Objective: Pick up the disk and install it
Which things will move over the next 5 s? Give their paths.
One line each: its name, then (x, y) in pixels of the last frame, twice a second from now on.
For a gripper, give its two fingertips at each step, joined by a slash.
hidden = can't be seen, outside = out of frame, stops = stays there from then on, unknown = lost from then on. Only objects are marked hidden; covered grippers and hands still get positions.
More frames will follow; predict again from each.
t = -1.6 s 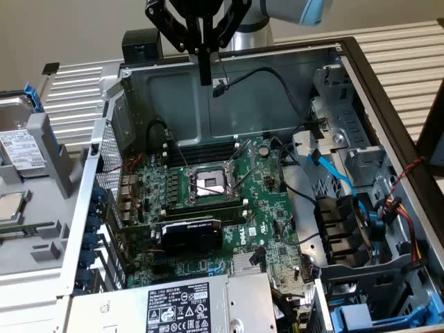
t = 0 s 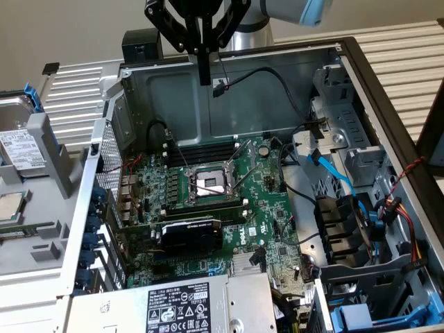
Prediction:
black two-finger robot gripper: (203, 85)/(208, 84) (197, 86)/(202, 85) (191, 88)/(196, 87) (184, 89)/(189, 89) (178, 91)/(182, 90) (167, 93)/(172, 93) (149, 95)/(153, 95) (132, 96)/(136, 95) (117, 95)/(122, 95) (107, 92)/(112, 92) (105, 85)/(110, 85)

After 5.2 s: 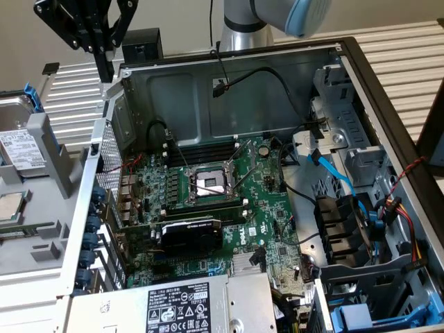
black two-finger robot gripper: (104, 82)/(109, 82) (90, 82)/(95, 82) (78, 81)/(83, 81) (70, 78)/(74, 78) (61, 74)/(66, 74) (52, 72)/(57, 72) (44, 73)/(50, 73) (33, 71)/(38, 71) (22, 69)/(27, 69) (14, 65)/(17, 65) (5, 61)/(7, 61)

